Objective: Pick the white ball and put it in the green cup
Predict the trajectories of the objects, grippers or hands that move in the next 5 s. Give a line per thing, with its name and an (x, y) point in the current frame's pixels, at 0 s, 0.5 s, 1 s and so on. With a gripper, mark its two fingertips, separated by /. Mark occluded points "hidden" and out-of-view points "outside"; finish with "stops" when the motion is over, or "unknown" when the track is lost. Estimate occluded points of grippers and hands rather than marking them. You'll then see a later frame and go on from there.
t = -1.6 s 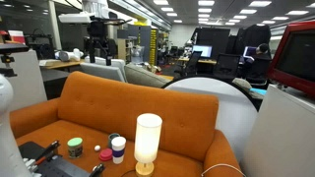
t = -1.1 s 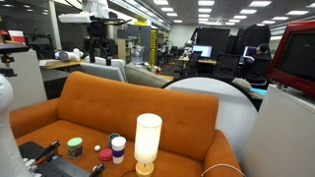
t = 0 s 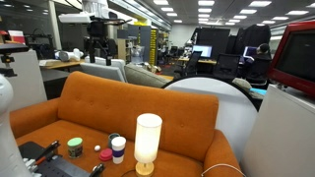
gripper: (108, 65)/(93, 63) (108, 68)/(94, 65) (107, 78)/(91, 75) (107, 77)/(91, 75) (104, 84)/(90, 81) (105, 86)/(91, 83) (102, 91)/(89, 86) (102, 104)/(90, 99) (102, 103)/(90, 98) (97, 107)/(85, 102) (95, 122)/(84, 116)

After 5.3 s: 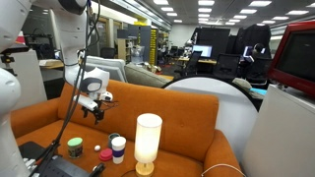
gripper: (96, 123)/(86, 117) (96, 124)/(85, 117) (92, 129)/(84, 121) (94, 133)/(88, 124) (94, 134)/(88, 125) (96, 142)/(94, 133) (96, 142)/(94, 133) (96, 143)/(94, 134) (96, 149)/(95, 140) (97, 151)/(96, 142) (97, 148)/(96, 140)

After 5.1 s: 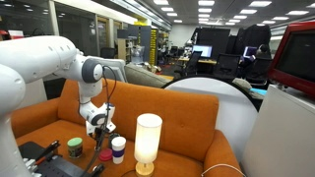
white ball: (97, 148) (97, 148) (97, 148) (97, 148) (97, 148) (96, 144) (95, 139) (95, 129) hidden hidden hidden
gripper: (97, 148)/(96, 140) (97, 151)/(96, 142) (98, 150)/(97, 142) (97, 150)/(97, 145) (97, 149)/(97, 146) (95, 146)/(95, 142) (96, 140)/(95, 137) (103, 133)/(102, 130) (110, 130)/(109, 127) (115, 131)/(114, 128) (115, 136)/(114, 132)

